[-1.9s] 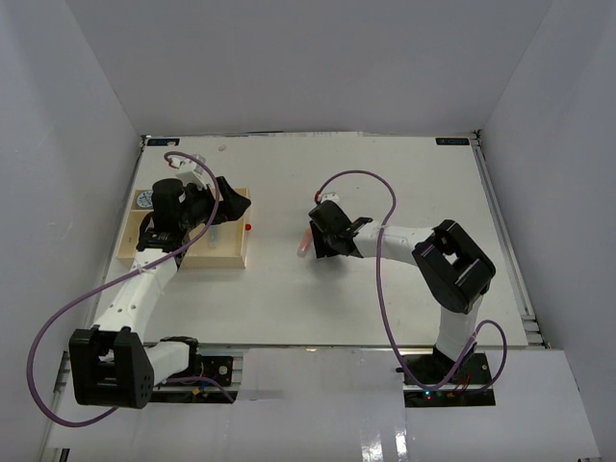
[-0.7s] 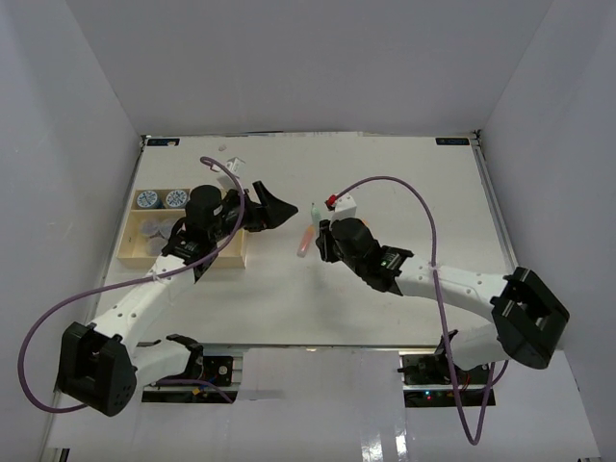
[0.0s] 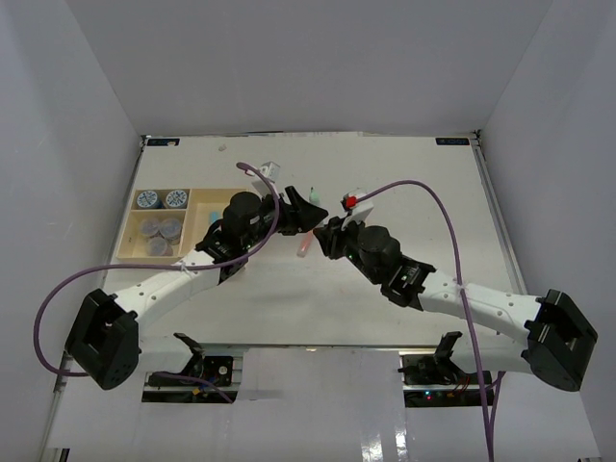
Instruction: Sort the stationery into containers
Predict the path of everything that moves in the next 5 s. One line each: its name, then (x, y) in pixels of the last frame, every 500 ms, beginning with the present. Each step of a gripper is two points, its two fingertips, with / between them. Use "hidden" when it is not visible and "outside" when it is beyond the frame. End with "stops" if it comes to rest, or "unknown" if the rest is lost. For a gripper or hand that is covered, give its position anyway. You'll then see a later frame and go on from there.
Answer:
green highlighter: (317, 207) (318, 208) (319, 209) (305, 207) (278, 204) (280, 224) (280, 225) (281, 226) (281, 226) (282, 226) (292, 222)
robot's left gripper: (312, 213)/(328, 212) (325, 214)/(334, 214) (326, 215)/(330, 215) (313, 213)/(317, 213) (280, 211)/(284, 213) (284, 232)/(287, 235) (284, 233)/(287, 236) (284, 234)/(288, 236) (285, 234)/(288, 237) (286, 235)/(289, 238) (315, 238)/(318, 242)
robot's right gripper: (315, 228)/(322, 226) (316, 229)/(323, 226) (318, 228)/(325, 225) (315, 245)/(343, 232) (328, 235)/(356, 221) (330, 235)/(352, 223) (330, 237)/(346, 226) (331, 236)/(344, 227) (332, 233)/(341, 227) (336, 232)/(342, 229) (330, 177)/(338, 175)

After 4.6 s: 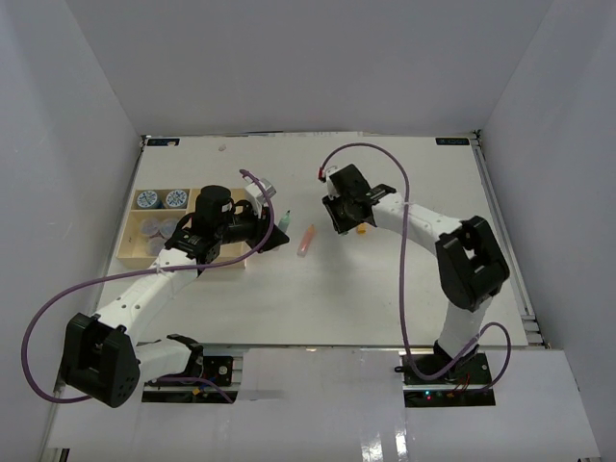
green highlighter: (282, 226) (295, 221) (307, 216) (320, 211) (321, 211) stops
green highlighter cap: (344, 231) hidden hidden hidden (328, 189) hidden hidden hidden hidden hidden hidden
robot's left gripper: (286, 235)/(289, 238) (317, 236)/(320, 239) (325, 223)/(329, 226) (326, 220)/(330, 223) (328, 220)/(331, 222) (327, 218)/(331, 221) (328, 215)/(332, 217) (330, 211)/(333, 213) (328, 210)/(332, 213) (331, 217)/(335, 219) (329, 215)/(333, 218)
robot's right gripper: (336, 227)/(342, 224) (330, 176)/(338, 174) (327, 179)/(333, 178) (324, 180)/(331, 179) (327, 177)/(334, 176) (320, 184)/(327, 182) (323, 185)/(330, 184) (323, 185)/(330, 184) (322, 187)/(330, 186) (327, 196)/(334, 195) (325, 197)/(332, 196)

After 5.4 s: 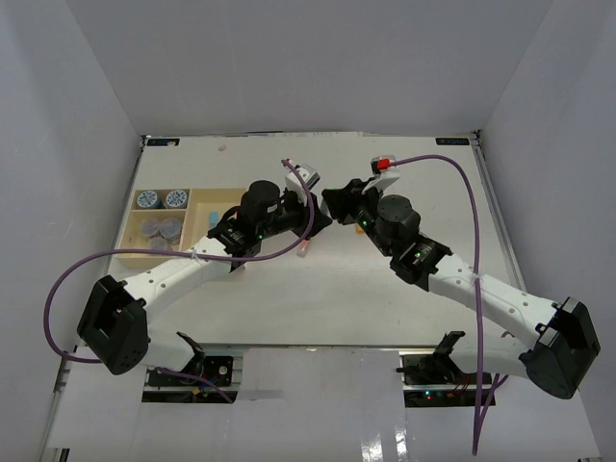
green highlighter: (323, 212) (319, 213) hidden (303, 221) (260, 204) (231, 223) (228, 233) stops
green highlighter cap: hidden hidden hidden (305, 209) (261, 192) (231, 212) (228, 221) stops
robot's left gripper: (327, 213)/(331, 216) (323, 217)/(327, 219) (315, 221)/(319, 224) (314, 227)/(318, 229) (258, 207)/(262, 207) (218, 231)/(226, 228) (210, 227)/(235, 220) (207, 210)/(233, 203) (210, 210)/(236, 203) (214, 212)/(239, 205) (216, 212)/(241, 205)
robot's right gripper: (323, 196)/(330, 195) (319, 195)/(326, 194) (305, 196)/(319, 193) (306, 172)/(336, 166) (344, 186)/(378, 181) (339, 224)/(370, 218) (322, 243)/(349, 238) (295, 234)/(320, 231) (300, 240)/(318, 239) (302, 240)/(320, 239) (315, 251)/(331, 249)

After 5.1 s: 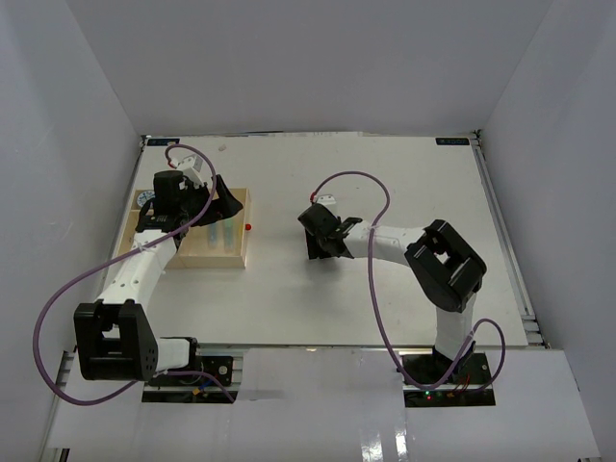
orange highlighter: hidden hidden hidden (309, 221) (311, 201) (313, 202) (314, 201) (303, 198) (281, 205) (279, 219) (283, 225)
robot's left gripper: (216, 212)/(241, 205) (217, 212)/(242, 205) (233, 217)/(253, 210) (274, 210)/(293, 206) (300, 205)/(322, 201) (316, 204)/(331, 203) (324, 205)/(327, 205) (317, 204)/(321, 204) (278, 204)/(282, 205) (283, 225)/(287, 228) (288, 231)/(291, 234)
robot's right gripper: (315, 251)/(331, 249) (315, 253)/(326, 250) (320, 261)/(327, 258) (312, 237)/(320, 234) (312, 220)/(319, 217) (314, 220)/(322, 217) (316, 219)/(323, 216) (313, 233)/(338, 224) (346, 231)/(375, 227) (348, 217)/(376, 214) (349, 224)/(370, 222)

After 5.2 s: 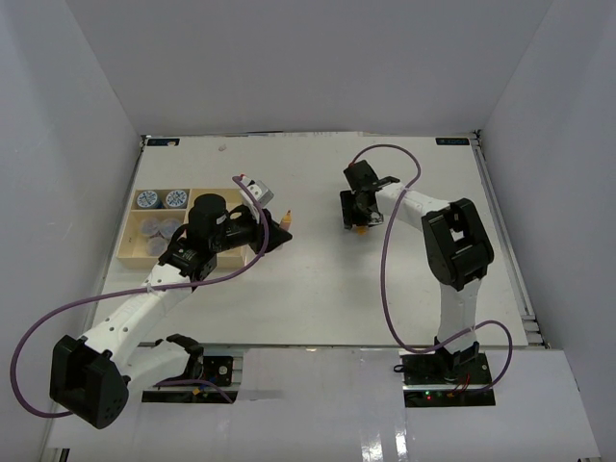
orange highlighter: (284, 226) (284, 226) (287, 223) (295, 215) (303, 208) (305, 206) (304, 204) (303, 203) (304, 205) (307, 210) (309, 212)
orange highlighter cap: (360, 226) (360, 226) (363, 226) hidden (315, 169) (309, 173) (308, 175) (307, 179) (309, 182) (311, 187) (313, 191)
robot's left gripper: (289, 232)/(292, 235) (289, 231)/(292, 235) (295, 230)/(298, 233) (302, 217)/(306, 220) (309, 211)/(313, 213) (310, 210)/(314, 213) (311, 204)/(315, 207) (311, 204)/(315, 206) (311, 203)/(315, 205) (315, 208)/(319, 210) (314, 211)/(318, 214)
robot's right gripper: (350, 227)/(369, 225) (356, 225)/(364, 224) (346, 199)/(354, 198) (323, 167)/(332, 165) (308, 166)/(316, 164) (301, 171)/(309, 169) (301, 175)/(309, 173) (300, 178)/(309, 176) (301, 180)/(310, 178) (305, 187)/(313, 185) (306, 194)/(314, 192)

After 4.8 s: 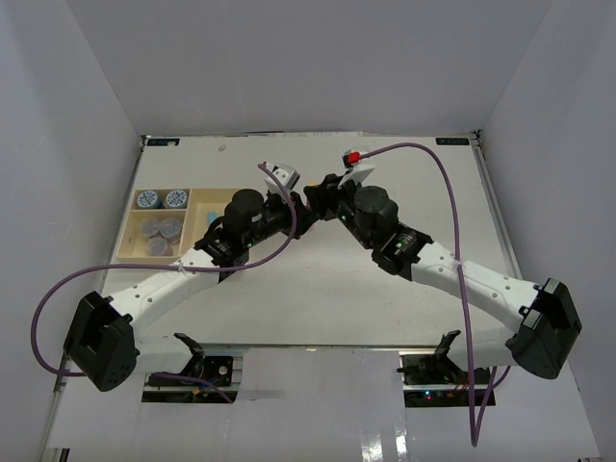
orange highlighter: (309, 212) (309, 213) (306, 214) (304, 211) hidden hidden hidden (219, 225) (221, 234) stops
orange highlighter cap: (313, 190) (314, 193) (311, 195) (309, 194) hidden hidden hidden hidden (219, 222) stops
robot's left gripper: (315, 209)/(319, 211) (314, 213)/(318, 215) (311, 214)/(315, 216) (309, 213)/(313, 215) (296, 215)/(300, 218) (294, 224)/(297, 225) (260, 213)/(264, 213) (214, 221)/(229, 219) (195, 197)/(226, 191) (145, 229)/(181, 222) (132, 267)/(166, 258)
robot's right gripper: (305, 191)/(313, 189) (306, 196)/(313, 195) (304, 199)/(312, 198) (302, 197)/(309, 195) (286, 202)/(300, 199) (277, 176)/(304, 168) (330, 163)/(366, 157) (385, 207)/(421, 203) (418, 218)/(456, 216) (451, 230)/(490, 231) (446, 242)/(484, 243)

